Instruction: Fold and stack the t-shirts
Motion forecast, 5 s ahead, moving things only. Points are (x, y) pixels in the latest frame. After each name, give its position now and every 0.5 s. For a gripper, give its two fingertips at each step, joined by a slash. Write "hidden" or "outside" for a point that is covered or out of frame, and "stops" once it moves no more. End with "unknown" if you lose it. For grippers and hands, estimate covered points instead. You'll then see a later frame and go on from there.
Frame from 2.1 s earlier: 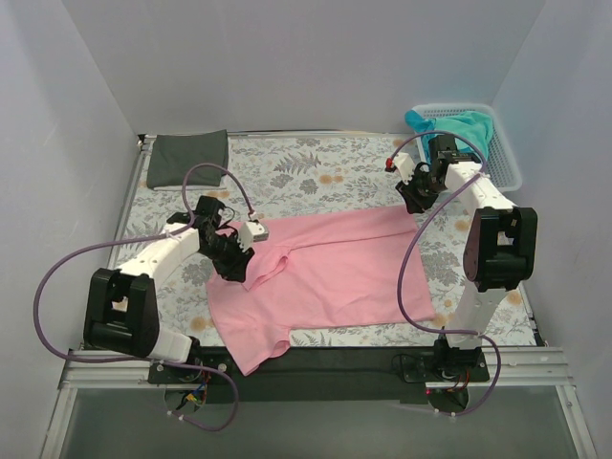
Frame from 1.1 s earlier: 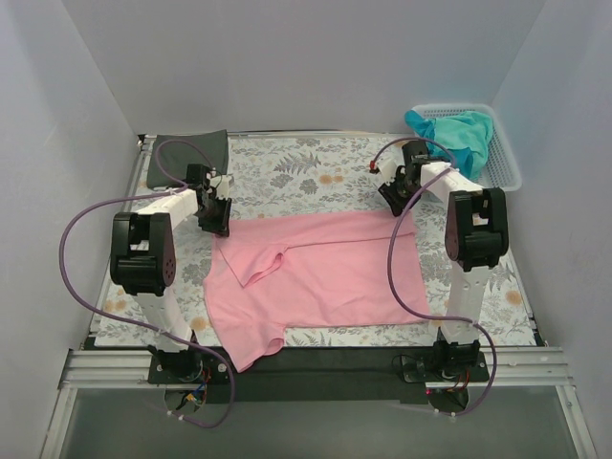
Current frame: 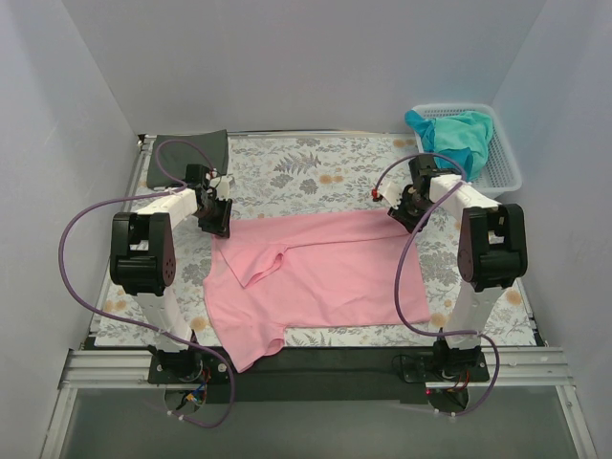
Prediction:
pink t-shirt: (312, 278) (312, 278) (311, 279) (311, 279) (311, 279) (310, 254) (309, 239) (309, 229) stops
robot's left gripper: (231, 236)/(235, 234) (231, 236)/(235, 234) (231, 236)/(235, 234) (231, 233)/(235, 231) (233, 226)/(237, 224) (233, 217)/(236, 215) (240, 189)/(244, 186) (233, 216)/(241, 214) (228, 268)/(239, 268) (229, 277)/(239, 279) (231, 284)/(236, 286)
robot's right gripper: (410, 231)/(412, 227) (411, 233)/(412, 231) (415, 234)/(415, 234) (411, 237)/(414, 230) (396, 217)/(397, 215) (396, 213)/(398, 211) (389, 194)/(400, 182) (399, 240)/(406, 226) (407, 277)/(412, 262) (411, 271)/(411, 271) (411, 270)/(411, 270)

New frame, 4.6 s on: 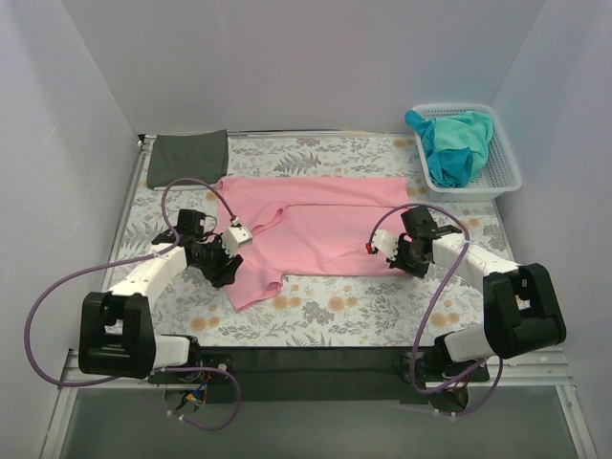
pink t-shirt: (309, 229) (309, 229) (310, 229) (311, 227) (312, 221) (313, 219) stops
robot's left gripper: (230, 280)/(240, 283) (232, 286)/(234, 287) (228, 294)/(228, 294) (227, 256)/(227, 256) (229, 232)/(229, 232) (231, 224)/(231, 224) (233, 222)/(233, 222) (233, 218)/(233, 218) (231, 218)/(238, 216) (225, 217)/(236, 214) (230, 239)/(241, 234)
robot's right gripper: (411, 271)/(411, 271) (411, 270)/(411, 270) (416, 267)/(416, 267) (415, 242)/(415, 242) (410, 222)/(410, 222) (407, 213)/(407, 213) (405, 216)/(405, 216) (405, 216)/(405, 216) (402, 222)/(407, 211) (402, 209)/(409, 198) (400, 220)/(406, 211)

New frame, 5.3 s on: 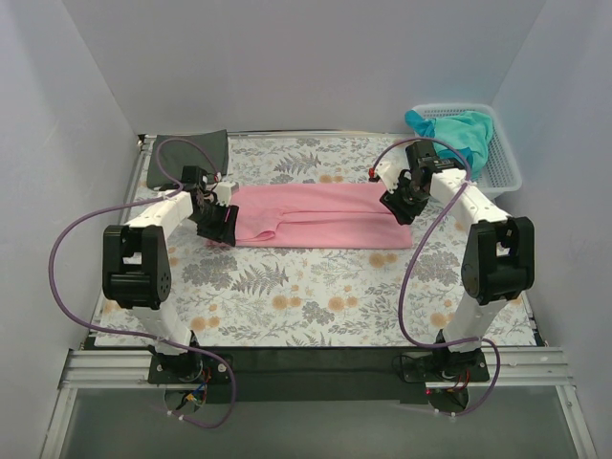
pink t-shirt: (311, 216) (311, 216) (311, 216) (311, 216) (311, 216) (318, 229) (328, 248) (327, 246) (324, 240) (321, 235) (317, 234)
robot's left gripper: (229, 246)/(241, 241) (239, 244)/(239, 244) (244, 207)/(244, 207) (246, 192)/(251, 189) (246, 204)/(250, 200) (242, 221)/(246, 217) (256, 237)/(260, 235) (262, 228)/(265, 226) (271, 186)/(279, 183) (278, 201)/(285, 197) (285, 205)/(291, 202)
robot's right gripper: (400, 221)/(406, 212) (400, 222)/(406, 213) (400, 222)/(405, 213) (399, 220)/(405, 211) (385, 215)/(389, 208) (386, 236)/(388, 231) (386, 274)/(387, 271) (395, 265)/(396, 263) (362, 284)/(363, 281) (364, 279)/(365, 278) (348, 300)/(348, 300)

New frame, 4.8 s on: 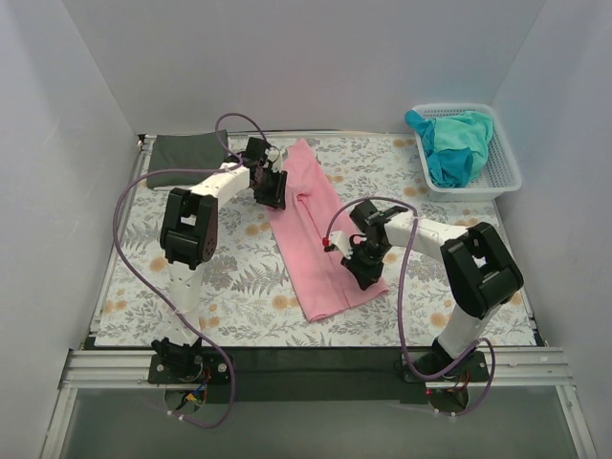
pink t-shirt: (319, 234) (313, 232) (313, 222) (310, 223) (308, 225) (306, 227) (306, 227) (305, 227) (305, 224) (305, 217) (305, 209)
robot's left gripper: (284, 208)/(290, 204) (289, 194)/(295, 191) (282, 184)/(292, 178) (271, 234)/(280, 232) (256, 272)/(265, 275) (265, 304)/(272, 313) (273, 310)/(278, 320) (277, 316)/(278, 316) (273, 318)/(273, 318) (275, 283)/(275, 283) (275, 234)/(275, 234)
robot's right gripper: (360, 289)/(360, 289) (339, 302)/(339, 301) (338, 272)/(340, 260) (356, 285)/(356, 281) (339, 301)/(340, 295) (349, 308)/(347, 290) (348, 308)/(346, 297) (342, 298)/(342, 298) (349, 300)/(349, 300) (349, 266)/(349, 266) (344, 225)/(344, 225)

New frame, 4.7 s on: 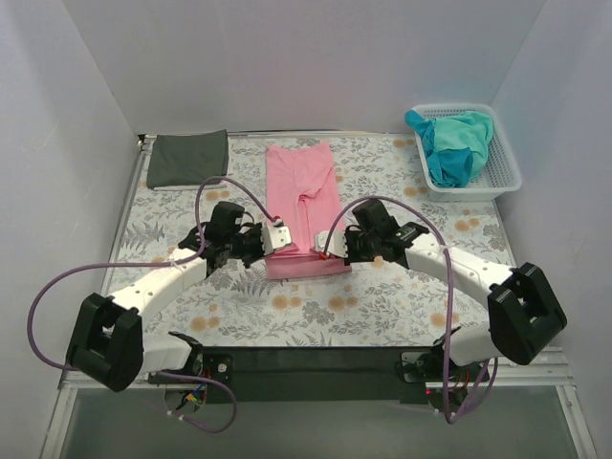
pink t-shirt: (305, 212) (304, 208) (304, 203) (303, 199) (303, 199) (305, 203) (308, 217) (310, 227) (310, 227) (309, 229) (308, 249)
robot's left gripper: (275, 261)/(275, 261) (275, 221)/(275, 221) (275, 207)/(275, 207) (263, 194)/(270, 197) (279, 226)/(285, 228) (276, 252)/(283, 254) (272, 279)/(279, 282) (266, 283)/(276, 293) (271, 287)/(276, 296) (275, 292)/(275, 292) (273, 301)/(273, 301)
robot's right gripper: (348, 250)/(348, 250) (342, 214)/(342, 214) (338, 201)/(338, 199) (341, 175)/(343, 167) (338, 213)/(340, 209) (340, 242)/(342, 239) (353, 277)/(355, 271) (354, 289)/(354, 276) (346, 283)/(345, 275) (346, 281)/(346, 281) (348, 289)/(348, 289)

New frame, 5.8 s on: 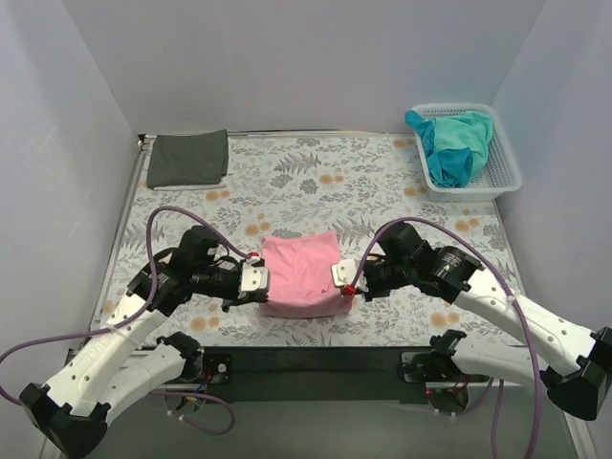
pink t-shirt: (304, 275) (303, 270) (303, 266) (304, 265) (304, 264) (303, 263) (303, 263) (303, 263) (303, 263) (303, 258) (302, 254)
robot's left gripper: (267, 310)/(267, 310) (268, 287)/(268, 287) (264, 266)/(264, 266) (268, 252)/(268, 252) (270, 250)/(270, 250) (284, 235)/(289, 235) (298, 240)/(304, 241) (299, 247)/(305, 248) (302, 247)/(302, 247) (305, 233)/(305, 233) (302, 224)/(302, 224)
robot's right gripper: (347, 287)/(347, 287) (346, 262)/(346, 262) (341, 246)/(341, 246) (336, 237)/(336, 237) (336, 244)/(336, 238) (329, 188)/(330, 184) (305, 222)/(306, 222) (304, 236)/(305, 236) stops

